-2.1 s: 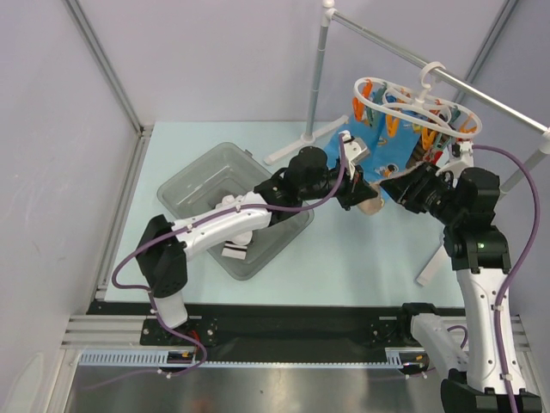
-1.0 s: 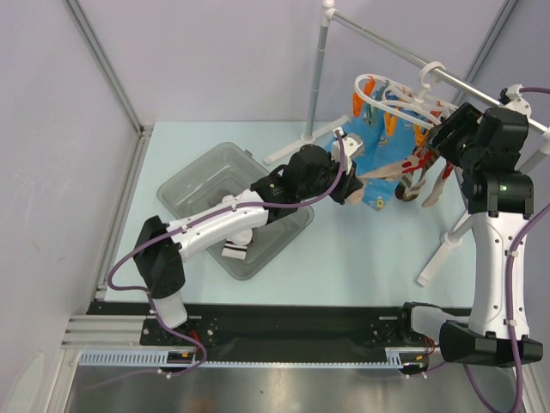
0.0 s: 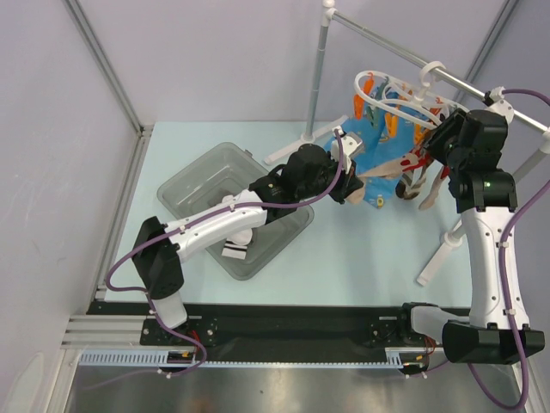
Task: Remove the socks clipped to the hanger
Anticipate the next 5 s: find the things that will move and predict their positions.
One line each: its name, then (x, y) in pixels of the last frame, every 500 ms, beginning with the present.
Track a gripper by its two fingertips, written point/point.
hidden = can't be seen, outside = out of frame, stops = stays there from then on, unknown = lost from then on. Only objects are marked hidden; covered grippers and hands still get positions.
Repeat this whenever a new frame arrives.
beige and red sock: (388, 171) (366, 179) (342, 188) (287, 186) (260, 196) (233, 206) stops
beige and red sock: (438, 184) (441, 182) (443, 180) (446, 180) (445, 180) (444, 179) (447, 181) (437, 182) (417, 179) (396, 176) (397, 176)
robot's left gripper: (363, 184)/(363, 184) (363, 184)/(363, 184) (344, 181)/(344, 181) (258, 172)/(258, 172) (220, 178)/(248, 178) (215, 172)/(244, 174) (224, 171)/(250, 176) (234, 171)/(255, 176) (270, 177)/(286, 188) (323, 179)/(339, 197) (357, 175)/(373, 197)
robot's right gripper: (430, 134)/(440, 140) (434, 137)/(435, 137) (422, 133)/(441, 145) (411, 163)/(441, 178) (413, 191)/(445, 205) (425, 189)/(453, 205) (428, 180)/(445, 190) (431, 185)/(431, 185) (407, 178)/(407, 178) (385, 175)/(385, 175) (380, 178)/(380, 178)

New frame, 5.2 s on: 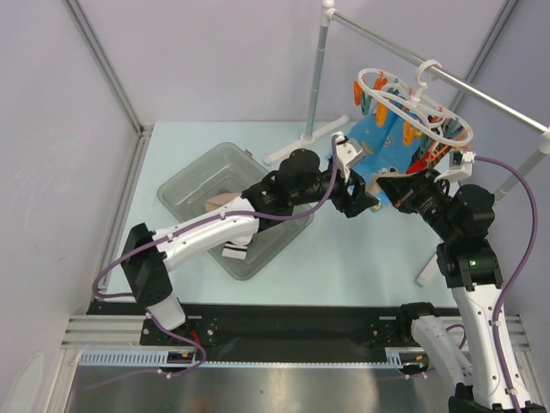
beige and red sock: (398, 176) (392, 177) (389, 176) (385, 176) (384, 176) (384, 177) (384, 177) (384, 177) (379, 180) (348, 200) (289, 182)
brown striped sock: (418, 173) (416, 176) (416, 180) (414, 183) (413, 182) (415, 183) (415, 183) (414, 183) (414, 183) (411, 182) (417, 183)
robot's left gripper: (364, 181)/(378, 200) (373, 185)/(373, 185) (365, 189)/(365, 189) (359, 188)/(359, 188) (358, 187)/(358, 187) (362, 188)/(362, 188) (362, 188)/(362, 188) (362, 188)/(362, 188) (363, 188)/(363, 188) (358, 189)/(358, 189) (285, 166)/(285, 166)
robot's right gripper: (380, 179)/(380, 179) (389, 168)/(407, 176) (440, 148)/(462, 163) (434, 138)/(450, 150) (420, 142)/(436, 154) (414, 143)/(431, 153) (414, 143)/(432, 154) (413, 145)/(431, 154) (417, 143)/(428, 149) (420, 147)/(423, 148) (401, 158)/(433, 171)

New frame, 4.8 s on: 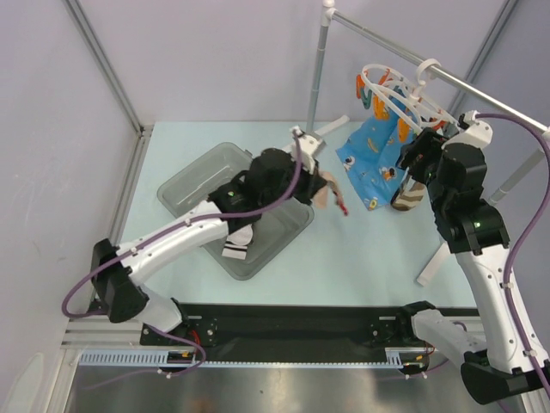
beige and red sock: (328, 191) (264, 185) (250, 203) stops
brown striped sock: (414, 183) (419, 182) (421, 180) (421, 180) (422, 180) (422, 181) (414, 185) (395, 185) (391, 185) (387, 185) (382, 181)
robot's left gripper: (325, 181)/(325, 181) (245, 171)/(245, 171) (222, 180)/(242, 177) (227, 183)/(250, 181) (232, 182)/(254, 182) (235, 183)/(255, 184) (262, 193)/(279, 199) (301, 194)/(315, 208) (355, 189)/(369, 209) (375, 204)/(375, 204) (371, 199)/(371, 199)
robot's right gripper: (406, 147)/(431, 158) (402, 179)/(434, 192) (394, 197)/(424, 211) (398, 192)/(423, 208) (414, 183)/(426, 192) (420, 184)/(420, 184) (415, 186)/(415, 186) (384, 191)/(384, 191) (379, 194)/(379, 194) (377, 193)/(382, 195) (433, 160)/(449, 167)

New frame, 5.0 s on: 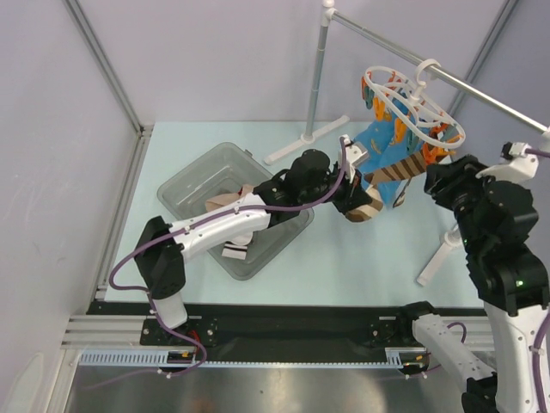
brown striped sock: (382, 182) (374, 179) (370, 178) (364, 177) (354, 171) (350, 171) (344, 166) (344, 166) (356, 180) (364, 191) (364, 192)
brown striped sock: (408, 176) (405, 179) (402, 179) (400, 182) (398, 181) (390, 181) (387, 176) (398, 176) (397, 175) (399, 180) (395, 179)
white round clip hanger: (413, 108) (408, 106) (405, 102) (404, 102) (407, 98) (409, 100) stops
blue patterned cloth: (381, 152) (381, 154) (382, 154) (384, 156) (387, 157) (396, 153) (402, 151) (404, 153) (408, 151) (415, 145) (416, 145)
robot's left gripper: (371, 199)/(371, 199) (359, 196)/(359, 196) (358, 193)/(358, 193) (349, 188)/(349, 188) (340, 179)/(340, 179) (339, 177)/(339, 177) (333, 170)/(333, 170) (331, 167)/(331, 167) (341, 190)/(341, 190) (354, 205)/(354, 205) (355, 209)/(355, 209)
robot's right gripper: (429, 163)/(444, 170) (434, 131)/(461, 142) (416, 139)/(437, 148) (395, 132)/(415, 138) (370, 122)/(388, 127) (356, 102)/(373, 107) (357, 98)/(380, 104) (383, 100)/(408, 108) (413, 132)/(431, 140) (409, 153)/(425, 163) (412, 151)/(425, 161)

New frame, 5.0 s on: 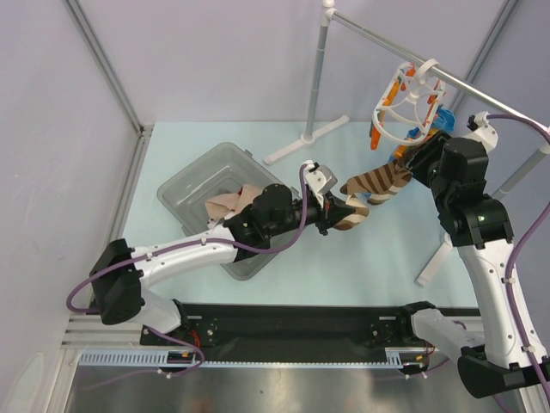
brown striped sock: (364, 192) (366, 194) (374, 200) (378, 200) (377, 197) (360, 181) (342, 169) (342, 172) (337, 170) (334, 171) (333, 173)
brown striped sock: (394, 179) (398, 181) (395, 178) (400, 176) (403, 172) (394, 170) (379, 174) (378, 172) (382, 173) stops
blue patterned cloth: (416, 145) (416, 146) (412, 151) (412, 152) (414, 151) (423, 149) (420, 156) (412, 163) stops
robot's left gripper: (355, 209)/(355, 209) (359, 212)/(359, 212) (366, 223)/(366, 223) (370, 224)/(370, 224) (374, 224)/(374, 224) (358, 204)/(358, 204) (341, 184)/(341, 184) (335, 180)/(335, 180) (328, 174)/(328, 174) stops
robot's right gripper: (412, 151)/(425, 160) (411, 146)/(424, 156) (411, 141)/(424, 152) (395, 168)/(420, 179) (376, 202)/(389, 210) (355, 176)/(355, 176) (340, 147)/(342, 148) (378, 140)/(395, 145) (366, 140)/(381, 140) (365, 135)/(384, 132) (363, 141)/(379, 135)

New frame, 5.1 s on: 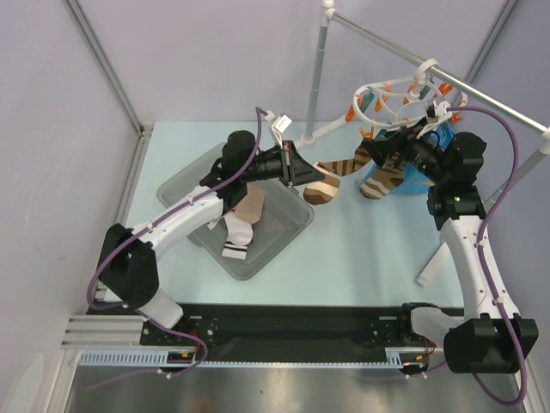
brown striped sock: (333, 174) (331, 171) (331, 172) (326, 175) (300, 189) (285, 192) (246, 198) (240, 196) stops
robot's left gripper: (324, 175)/(324, 175) (320, 171)/(320, 171) (320, 173)/(320, 173) (320, 173)/(320, 173) (320, 173)/(320, 173) (289, 173)/(289, 173) (243, 180)/(248, 181) (235, 181)/(256, 184) (247, 171)/(264, 181) (254, 175)/(268, 186) (266, 180)/(275, 188)
robot's right gripper: (364, 141)/(379, 134) (371, 138)/(378, 134) (372, 137)/(377, 134) (369, 135)/(376, 132) (373, 132)/(374, 131) (364, 147)/(379, 146) (371, 174)/(398, 176) (384, 190)/(414, 197) (391, 176)/(419, 185) (394, 167)/(408, 169) (390, 171)/(390, 171)

